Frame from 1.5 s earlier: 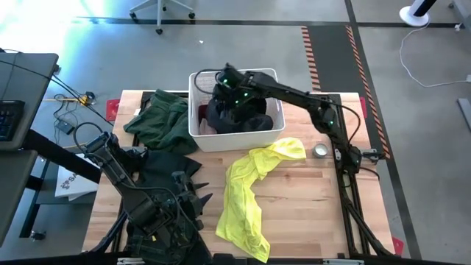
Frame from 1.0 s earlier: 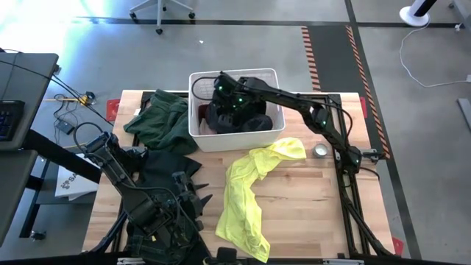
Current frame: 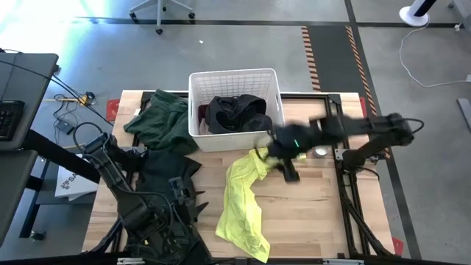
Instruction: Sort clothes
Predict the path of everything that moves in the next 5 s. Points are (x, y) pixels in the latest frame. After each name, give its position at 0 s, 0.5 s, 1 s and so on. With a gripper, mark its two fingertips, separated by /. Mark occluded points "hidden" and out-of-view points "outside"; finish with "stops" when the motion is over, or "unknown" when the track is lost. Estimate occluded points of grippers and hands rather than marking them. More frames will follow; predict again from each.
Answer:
yellow shirt: (250, 193) (250, 193) (250, 193) (250, 193) (249, 194) (243, 200) (249, 184) (259, 162) (268, 152) (273, 186) (279, 196)
white plastic basket: (237, 110) (237, 110) (237, 110) (237, 110) (236, 109) (230, 108) stops
right gripper: (268, 164)/(265, 152) (266, 169)/(265, 158) (265, 174)/(266, 163) (273, 168)/(275, 156) (276, 161)/(279, 150) (259, 161)/(261, 156) (263, 156)/(264, 152) (271, 151)/(273, 146) (278, 151)/(280, 146) (279, 175)/(281, 170) (285, 180)/(281, 166)

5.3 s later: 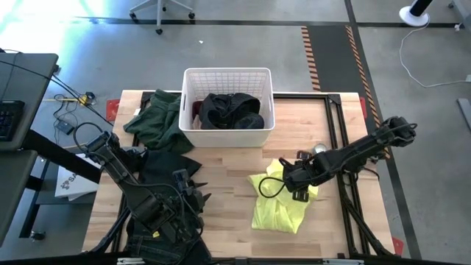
yellow shirt: (282, 198) (282, 199) (283, 199) (279, 202) (278, 206) stops
left gripper: (211, 194)/(208, 183) (211, 194)/(208, 183) (211, 194)/(208, 183) (212, 181)/(207, 170) (199, 148)/(193, 136) (183, 148)/(180, 136) (177, 147)/(173, 133) (175, 141)/(171, 126) (175, 132)/(173, 126) (163, 115)/(161, 111) (149, 96)/(148, 91)
right gripper: (289, 180)/(280, 158) (279, 183)/(276, 163) (280, 188)/(277, 171) (277, 190)/(274, 179) (274, 191)/(273, 185) stops

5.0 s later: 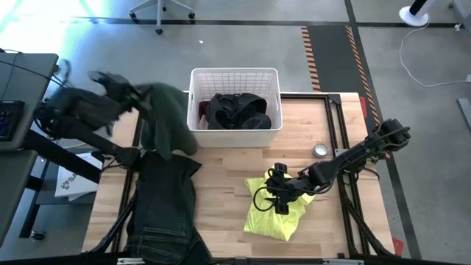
dark green garment: (165, 119) (195, 99) (225, 78) (244, 77) (244, 97) (241, 106) (236, 107) stops
left gripper: (149, 96)/(148, 91) (177, 69)/(176, 65) (205, 42)/(203, 38) (228, 41)/(226, 37) (235, 78)/(235, 74) (234, 101)/(237, 98) (232, 107)/(239, 103) (225, 96)/(234, 90) (225, 96)/(233, 87) (226, 98)/(233, 89) (224, 109)/(229, 98)
right gripper: (273, 192)/(272, 187) (270, 195)/(269, 185) (267, 198)/(266, 184) (264, 199)/(263, 183) (262, 199)/(261, 182) (261, 198)/(261, 181) (261, 198)/(261, 181) (261, 198)/(261, 181) (264, 200)/(263, 182) (266, 203)/(265, 182) (271, 208)/(270, 187)

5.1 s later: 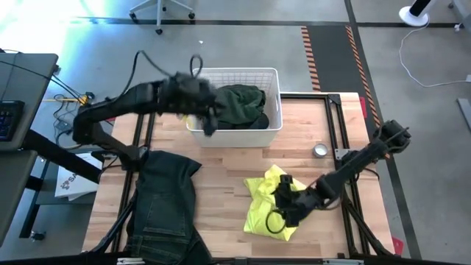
yellow shirt: (275, 205) (270, 202) (274, 206) (248, 177) (239, 109) (235, 96) (234, 110) (234, 112) (235, 113) (235, 112) (237, 110)
dark green garment: (233, 106) (233, 106) (233, 106) (233, 106) (233, 106) (233, 110) (234, 115) (234, 118) stops
left gripper: (222, 117)/(224, 106) (222, 160)/(220, 154) (214, 176)/(212, 171) (196, 181)/(196, 176) (187, 189)/(188, 181) (184, 193)/(186, 183) (185, 193)/(186, 183) (185, 193)/(186, 183) (185, 192)/(187, 183) (185, 188)/(186, 179) (184, 179)/(184, 169)
right gripper: (273, 211)/(272, 192) (269, 208)/(269, 195) (275, 207)/(276, 202) (260, 176)/(261, 169) (246, 107)/(247, 101) (231, 94)/(233, 89) (226, 109)/(227, 104) (224, 114)/(225, 108) (221, 118)/(221, 110) (227, 132)/(227, 123) (246, 159)/(247, 149)

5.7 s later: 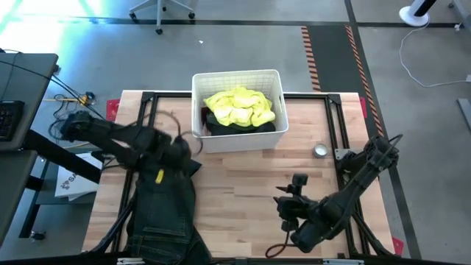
dark denim jeans: (166, 211) (166, 211) (166, 211) (166, 211) (166, 211) (169, 215) (173, 218) (177, 219) (174, 217) (187, 214) (205, 210)
left gripper: (183, 166)/(181, 155) (175, 158)/(173, 146) (172, 165)/(169, 154) (170, 163)/(168, 155) (170, 157)/(169, 151) (175, 165)/(174, 160) (185, 174)/(185, 170) (192, 185)/(195, 180) (181, 206)/(185, 201) (185, 218)/(189, 211) (192, 229)/(196, 220)
right gripper: (273, 198)/(276, 187) (276, 200)/(279, 189) (278, 203)/(281, 193) (277, 202)/(280, 191) (276, 201)/(279, 191) (276, 204)/(280, 193) (276, 204)/(280, 193) (275, 201)/(279, 191) (274, 199)/(278, 189) (263, 199)/(266, 188) (250, 200)/(252, 188)

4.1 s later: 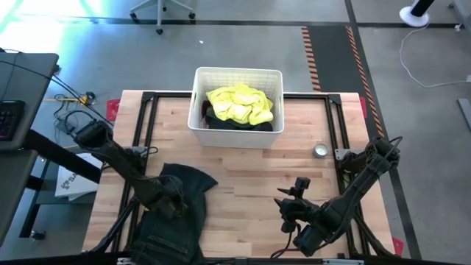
dark denim jeans: (173, 216) (191, 213) (208, 210) (200, 207) (201, 199) (208, 197) (215, 196) (222, 196) (229, 195) (232, 193) (235, 191)
left gripper: (179, 209)/(183, 204) (186, 220)/(190, 213) (194, 231)/(197, 222) (178, 225)/(180, 218) (184, 211)/(183, 206) (187, 210)/(186, 205) (189, 211)/(189, 206) (194, 211)/(193, 206) (198, 210)/(197, 205) (203, 206)/(202, 201) (208, 202)/(207, 197)
right gripper: (274, 199)/(277, 188) (261, 199)/(263, 188) (247, 200)/(249, 188) (235, 197)/(238, 184) (237, 195)/(239, 188) (249, 198)/(251, 193) (261, 202)/(262, 197) (266, 203)/(268, 198) (271, 203)/(272, 198) (270, 200)/(271, 195) (269, 198)/(269, 192)

